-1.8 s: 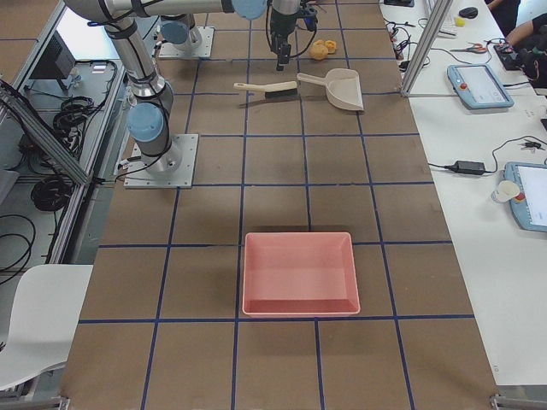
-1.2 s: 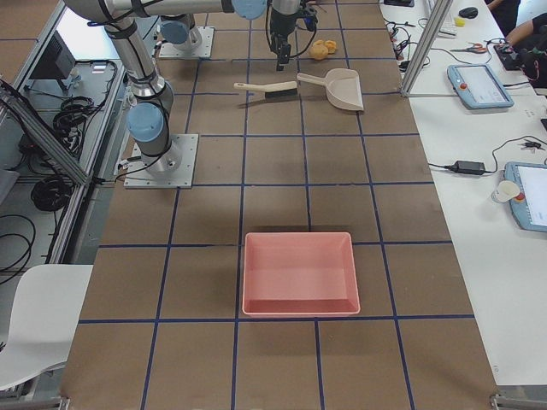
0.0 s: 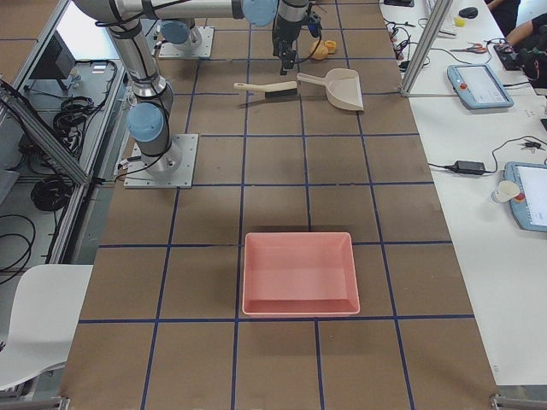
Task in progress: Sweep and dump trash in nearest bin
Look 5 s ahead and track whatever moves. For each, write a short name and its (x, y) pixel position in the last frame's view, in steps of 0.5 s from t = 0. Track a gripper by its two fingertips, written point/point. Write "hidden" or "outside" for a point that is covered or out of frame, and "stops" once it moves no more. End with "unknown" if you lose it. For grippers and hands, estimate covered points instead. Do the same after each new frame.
beige hand brush with black bristles: (270, 89) (270, 89) (270, 89) (270, 89) (270, 89) (270, 89) (270, 89) (269, 91) (268, 92) (270, 98) (272, 106)
robot's left gripper: outside outside outside outside/(295, 6) (298, 11)/(295, 20) (300, 20)/(296, 28) (302, 20)/(298, 29) (311, 32)/(307, 41) (322, 51)/(319, 61) (320, 63)/(318, 73) (314, 71)/(313, 81)
robot's right gripper: (276, 54)/(282, 73) (262, 48)/(267, 66) (251, 57)/(255, 73) (247, 73)/(251, 88) (248, 80)/(253, 94) (245, 82)/(250, 95) (246, 86)/(248, 94) (246, 88)/(248, 92) (245, 89)/(246, 93) (244, 88)/(244, 93) (248, 91)/(245, 95)

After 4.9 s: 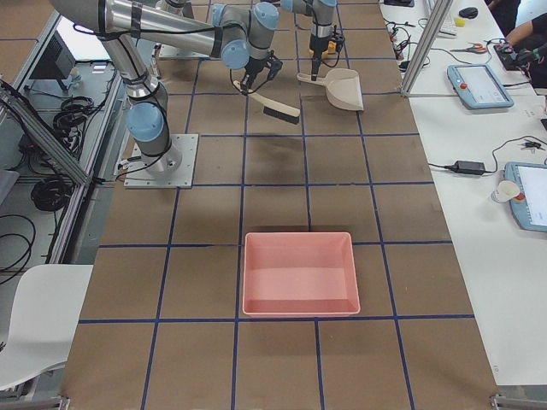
beige hand brush with black bristles: (272, 105) (270, 113) (269, 121) (267, 124) (266, 125) (266, 126) (266, 126) (269, 121) (275, 104) (281, 78) (285, 70)
beige dustpan: (339, 88) (339, 88) (339, 88) (340, 90) (342, 80) (344, 55) (339, 34) (326, 19) (316, 13) (315, 17) (317, 22)
robot's left gripper: (315, 70)/(314, 80) (306, 75)/(303, 86) (306, 76)/(304, 87) (307, 81)/(307, 85) (315, 65)/(314, 69) (315, 28)/(314, 32) (306, 4)/(303, 7) outside outside outside outside
robot's right gripper: (247, 91)/(245, 95) (249, 98)/(245, 101) (248, 105)/(244, 107) (244, 109)/(240, 111) (243, 110)/(240, 111) (243, 110)/(240, 112) (243, 111)/(241, 112) (245, 108)/(243, 109) (252, 85)/(251, 86) (256, 60)/(255, 60) (260, 49)/(258, 49)

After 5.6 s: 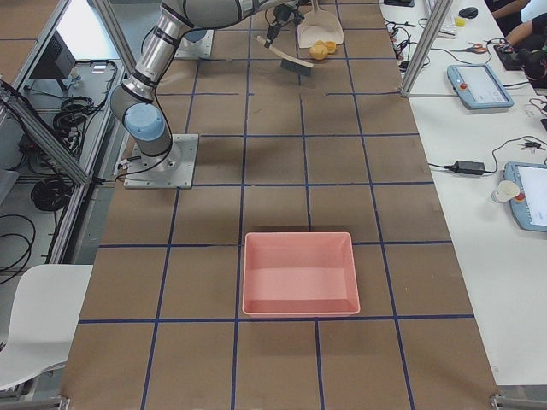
beige hand brush with black bristles: (289, 59) (292, 61) (296, 60) (300, 59) (307, 57) (313, 55) (315, 51) (315, 42) (315, 34) (313, 30) (312, 29)
round orange-brown potato: (318, 52) (318, 52) (318, 52) (318, 52) (318, 52) (319, 51) (319, 50) hidden hidden hidden (309, 33)
small golden bread piece: (328, 46) (328, 46) (328, 46) (328, 46) (328, 46) (328, 46) (327, 44) (321, 36) (316, 28) (313, 25) (312, 25)
small yellow sponge piece: (320, 44) (320, 44) (320, 44) (320, 44) (320, 44) (320, 44) (320, 44) hidden hidden (327, 35) (327, 36)
robot's right gripper: (267, 48)/(266, 48) (271, 51)/(270, 52) (272, 51)/(270, 52) (276, 50)/(275, 51) (286, 51)/(285, 53) (291, 49)/(290, 51) (292, 48)/(292, 50) (292, 39)/(293, 42) (293, 34)/(295, 38) stops

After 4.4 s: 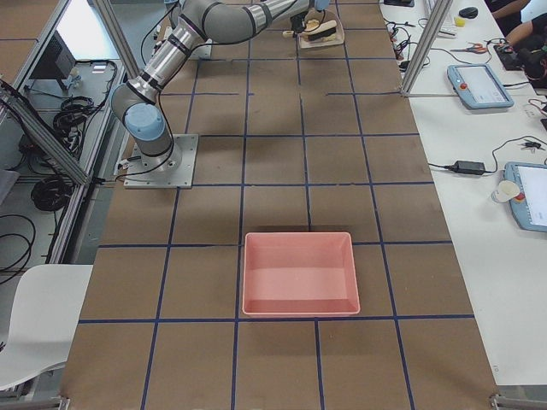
beige hand brush with black bristles: (314, 31) (313, 29) (314, 26) (316, 25) (313, 34) (311, 44) (309, 58) (307, 71) (309, 74) (314, 69) (319, 65)
round orange-brown potato: hidden hidden (310, 36) (312, 44) (318, 61) (322, 73) (322, 76) (323, 79) (324, 76) (325, 70) (326, 63)
small golden bread piece: (313, 25) (312, 25) (311, 27) (311, 30) (312, 32) (313, 33) (313, 34) stops
robot's left gripper: (315, 1)/(310, 1) (315, 4)/(309, 4) (315, 7)/(309, 7) (315, 8)/(309, 8) (312, 11)/(307, 12) stops
robot's right gripper: (292, 34)/(294, 37) (291, 33)/(294, 36) (291, 32)/(294, 35) (298, 28)/(300, 31) (291, 34)/(293, 37) (284, 42)/(285, 44) (286, 50)/(285, 51) (285, 59)/(283, 60) (287, 63)/(285, 64) (295, 63)/(293, 65) (298, 59)/(297, 61)

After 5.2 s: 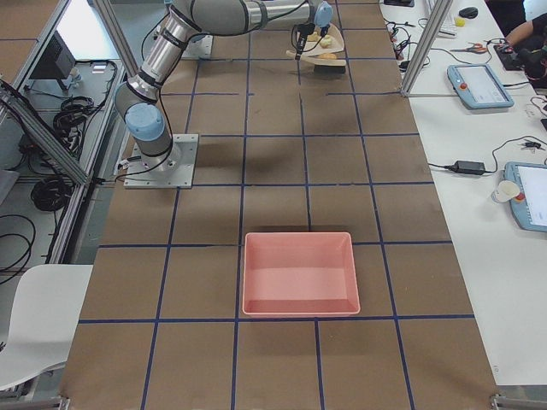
beige hand brush with black bristles: (320, 63) (321, 56) (321, 52) (320, 50) (318, 51) (317, 55) (317, 60) (312, 59) (306, 61) (296, 67) (287, 73)
beige dustpan: (322, 36) (323, 36) (323, 36) (324, 37) (324, 37) (325, 38) (326, 37) (326, 36) (326, 32) (326, 21) (326, 10)
round orange-brown potato: (327, 60) (331, 50) (334, 42) (333, 39) (333, 38) (334, 39) (335, 40) (337, 39) (338, 38) hidden hidden
small golden bread piece: (313, 38) (313, 37) (313, 37) (312, 38) (311, 39) (311, 40) (312, 41) (311, 40) (312, 36) (314, 23) (316, 10)
small yellow sponge piece: (326, 41) (325, 39) (324, 39) (320, 39) (319, 40) (320, 41) (321, 43) (322, 42) (323, 37) (324, 24) (326, 10)
robot's left gripper: (311, 14)/(306, 14) (312, 13)/(306, 14) (312, 13)/(306, 13) (312, 13)/(307, 13) (313, 15)/(307, 15) (313, 15)/(308, 16) (314, 15)/(308, 16) (315, 14)/(309, 15) (314, 13)/(308, 14) (314, 1)/(309, 3) outside
robot's right gripper: (298, 57)/(297, 60) (298, 56)/(298, 59) (300, 55)/(301, 58) (300, 57)/(303, 60) (296, 57)/(299, 60) (297, 62)/(299, 64) (297, 63)/(299, 66) (294, 63)/(297, 66) (280, 55)/(281, 57) (261, 61)/(261, 63) (255, 69)/(255, 72)

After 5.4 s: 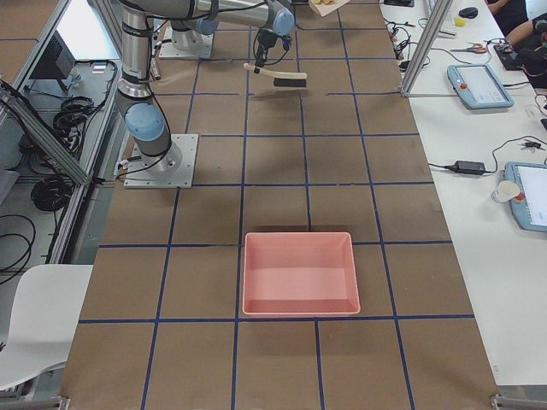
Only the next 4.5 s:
robot's right gripper: (255, 72)/(255, 75) (251, 77)/(252, 81) (253, 79)/(253, 85) (258, 72)/(259, 83) (281, 58)/(283, 70) (305, 58)/(309, 73) (311, 59)/(316, 75) (290, 54)/(295, 70) stops

